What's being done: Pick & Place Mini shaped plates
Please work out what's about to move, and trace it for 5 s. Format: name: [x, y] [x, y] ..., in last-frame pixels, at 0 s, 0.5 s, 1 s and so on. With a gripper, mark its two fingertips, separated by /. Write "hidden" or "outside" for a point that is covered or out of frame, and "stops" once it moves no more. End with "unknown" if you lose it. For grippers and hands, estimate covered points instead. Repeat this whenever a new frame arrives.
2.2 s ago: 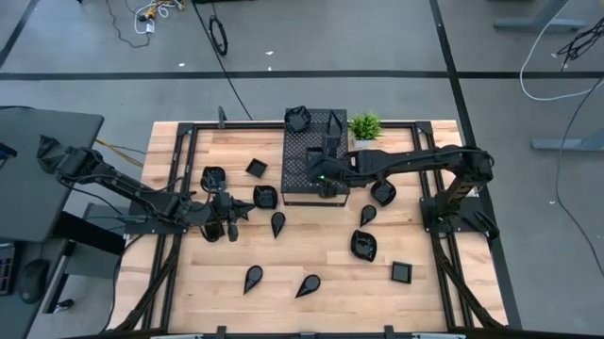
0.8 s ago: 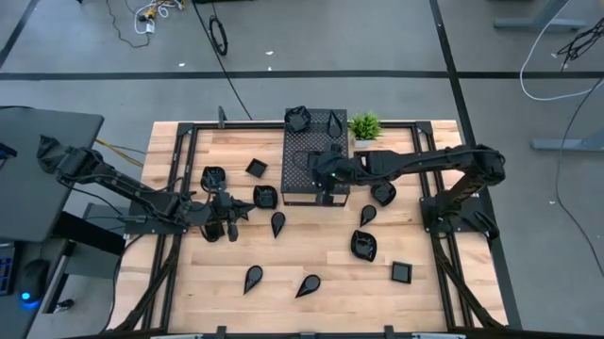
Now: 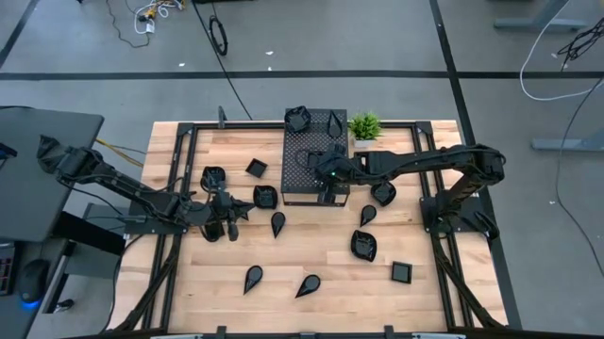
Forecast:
robot's right gripper: [315, 173]/[315, 173] [312, 170]/[313, 169] [291, 218]/[291, 217] [333, 253]/[333, 250] [383, 237]/[387, 231] [370, 212]/[370, 204] [365, 208]/[364, 199] [368, 208]/[368, 198] [364, 212]/[364, 204] [365, 211]/[365, 208] [370, 209]/[370, 209]

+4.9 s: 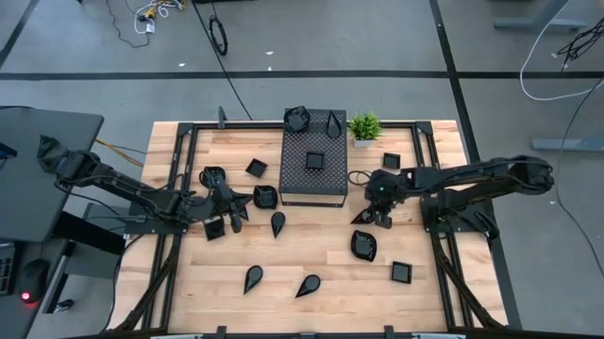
black teardrop mini plate: [363, 217] [369, 208] [341, 153] [333, 124] [333, 120] [333, 122] [332, 124] stops
robot's right gripper: [369, 210]/[369, 209] [379, 203]/[379, 203] [343, 154]/[343, 154] [340, 128]/[341, 128] [340, 130]/[340, 130] [339, 131]/[339, 132] [339, 130]/[341, 131] [337, 128]/[341, 130] [336, 128]/[341, 129] [335, 131]/[338, 132] [336, 132]/[337, 133]

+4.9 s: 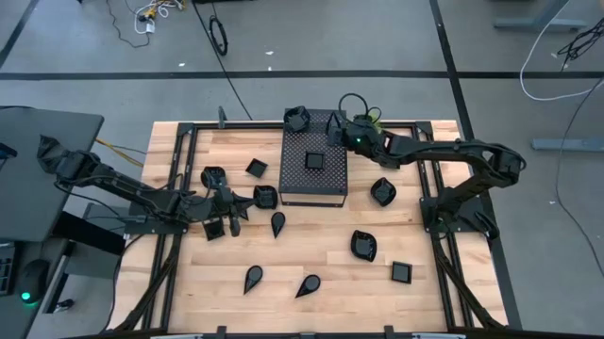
robot's right gripper: [336, 132]/[337, 132] [334, 128]/[334, 128] [338, 129]/[338, 129] [339, 130]/[339, 130] [337, 128]/[337, 128] [329, 135]/[329, 135] [326, 128]/[326, 128] [322, 181]/[322, 181] [378, 200]/[378, 200] [394, 189]/[401, 187] [389, 187]/[395, 186]

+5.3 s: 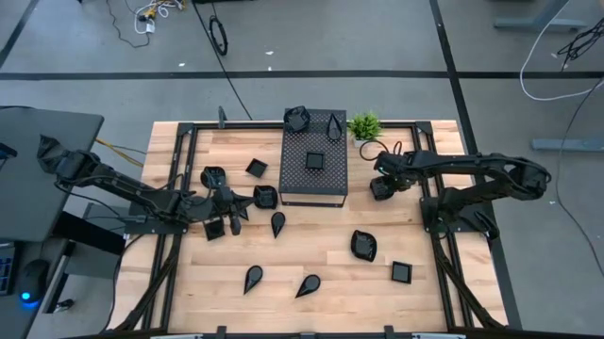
black leaf-shaped mini plate: [382, 188] [368, 158] [324, 119] [293, 109] [296, 112] [297, 114] [297, 116] [296, 117] stops
robot's right gripper: [391, 187]/[392, 187] [390, 166]/[390, 166] [334, 110]/[334, 110] [305, 110]/[305, 110] [309, 110]/[309, 110] [310, 112]/[310, 112] [311, 114]/[311, 114] [311, 115]/[312, 115] [310, 114]/[313, 115] [305, 113]/[309, 113] [300, 119]/[302, 118]

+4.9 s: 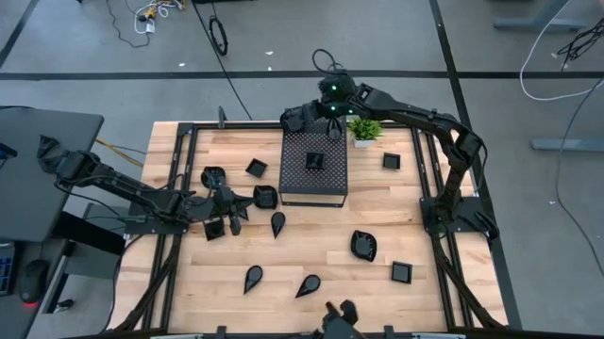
robot's left gripper: [255, 199]/[256, 200] [255, 198]/[255, 199] [255, 199]/[255, 200] [255, 199]/[255, 200] [249, 158]/[249, 158] [269, 121]/[269, 121] [283, 118]/[283, 118] [287, 118]/[287, 119] [269, 126]/[270, 126] [279, 181]/[279, 181] [278, 231]/[278, 231]
robot's right gripper: [305, 110]/[308, 109] [304, 126]/[304, 125] [306, 121]/[307, 121] [310, 115]/[310, 114] [304, 158]/[304, 157] [324, 214]/[325, 214] [324, 216]/[324, 216] [321, 217]/[321, 217] [321, 212]/[321, 212] [325, 241]/[325, 241] [383, 302]/[384, 302]

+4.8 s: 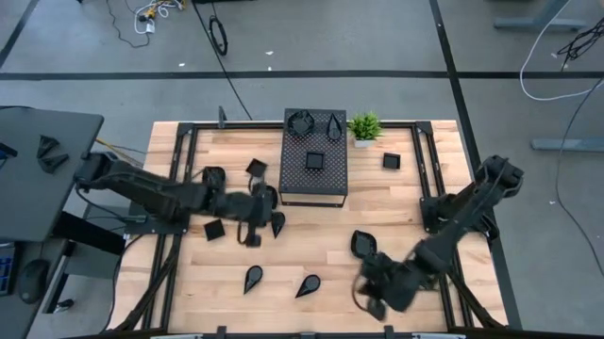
black square mini plate: hidden [401, 272] [401, 272] [400, 275] [399, 278] [343, 240] [310, 169] [311, 158] stops
robot's right gripper: [357, 292]/[357, 292] [397, 292]/[398, 286] [402, 286]/[402, 278] [400, 281]/[400, 277] [403, 282]/[403, 282] [334, 246]/[334, 246] [311, 171]/[311, 171] [312, 166]/[312, 166] [314, 166]/[314, 165] [314, 165]/[316, 158] [312, 167]/[312, 166]

